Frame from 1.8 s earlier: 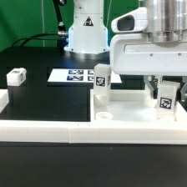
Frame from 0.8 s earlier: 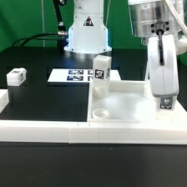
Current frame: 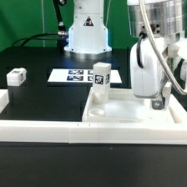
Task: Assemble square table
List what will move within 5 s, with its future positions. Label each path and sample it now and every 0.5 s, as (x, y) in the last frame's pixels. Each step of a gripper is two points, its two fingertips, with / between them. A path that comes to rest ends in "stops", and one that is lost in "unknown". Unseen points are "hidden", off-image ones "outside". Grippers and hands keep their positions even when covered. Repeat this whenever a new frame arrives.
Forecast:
gripper: (166, 95)/(161, 105) (167, 93)/(159, 108) (167, 93)/(159, 108) (138, 64)/(137, 73) (125, 65)/(139, 71) (60, 64)/(81, 63) (56, 66)/(84, 63) (6, 64)/(36, 63) (7, 66)/(37, 64) outside/(12, 66) outside/(22, 67)

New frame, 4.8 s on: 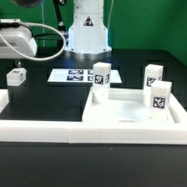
white table leg: (17, 77) (17, 77) (16, 77) (14, 67) (10, 56) (8, 47) (21, 28) (24, 22) (55, 29) (75, 34) (83, 46)
gripper: outside/(14, 67) (4, 72)/(27, 74) (6, 73)/(25, 74) (10, 73)/(20, 74) (9, 70)/(19, 71) (2, 44)/(13, 44) (11, 30)/(24, 30) (19, 22)/(33, 22) (59, 35)/(73, 36) (67, 33)/(82, 34) (73, 46)/(88, 47)

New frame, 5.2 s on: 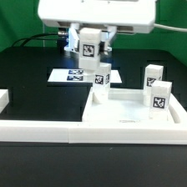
white table leg: (89, 54) (89, 57) (86, 59) (117, 59) (104, 69) (89, 84) (95, 89) (100, 94) stops
gripper: (86, 52)/(103, 54) (85, 53)/(101, 55) (73, 54)/(90, 55) (107, 57)/(124, 57) (83, 71)/(99, 71) (83, 80)/(99, 80) (90, 88)/(105, 87) (90, 92)/(105, 92) (90, 93)/(106, 93) (81, 94)/(115, 93) (81, 94)/(116, 93)

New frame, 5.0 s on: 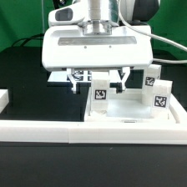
white square tabletop: (127, 106) (127, 106) (127, 106) (127, 106) (127, 106) (127, 106) (128, 106) (129, 107) (131, 108) stops
white table leg: (161, 100) (161, 100) (161, 100) (161, 100) (161, 100) (161, 100) (161, 100) (164, 100) (167, 100) stops
white table leg: (100, 95) (100, 95) (100, 95) (100, 95) (100, 95) (101, 95) (105, 94) (105, 94) stops
gripper: (81, 94)/(116, 93) (87, 82)/(122, 79) (90, 83)/(125, 80) (77, 76)/(115, 75) (77, 79)/(114, 77) (89, 91)/(125, 91) (99, 91)/(114, 91) (98, 92)/(114, 92) (103, 92)/(112, 96) (104, 92)/(110, 97) (97, 92)/(124, 96)

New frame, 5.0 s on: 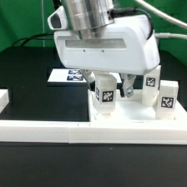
white table leg: (105, 96) (106, 96) (106, 96) (104, 96) (102, 96) (102, 96) (101, 97) (102, 97) (102, 97) (103, 97) (105, 97)
gripper: (97, 92)/(124, 96) (88, 93)/(124, 90) (91, 96)/(121, 92) (95, 95)/(111, 95) (94, 94)/(103, 98) (97, 93)/(98, 98) (96, 93)/(114, 99) (89, 95)/(121, 97) (91, 97)/(121, 95) (97, 97)/(112, 97) (101, 96)/(109, 99)

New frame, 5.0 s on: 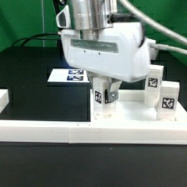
white square tabletop: (134, 108) (134, 108) (130, 108) (130, 108) (130, 108) (134, 108) stops
white table leg: (168, 102) (168, 102) (165, 102) (164, 102) (164, 102) (168, 102) stops
white table leg: (105, 97) (105, 97) (101, 98) (100, 98) (100, 98) (106, 97) (106, 98) (106, 98) (105, 98) (104, 98) (103, 98)
gripper: (101, 96)/(109, 99) (103, 96)/(108, 100) (102, 96)/(99, 101) (97, 95)/(118, 101) (86, 92)/(123, 93) (97, 93)/(114, 94) (97, 92)/(106, 97) (105, 90)/(107, 96) (98, 93)/(125, 101) (85, 91)/(122, 92) (91, 95)/(113, 94)

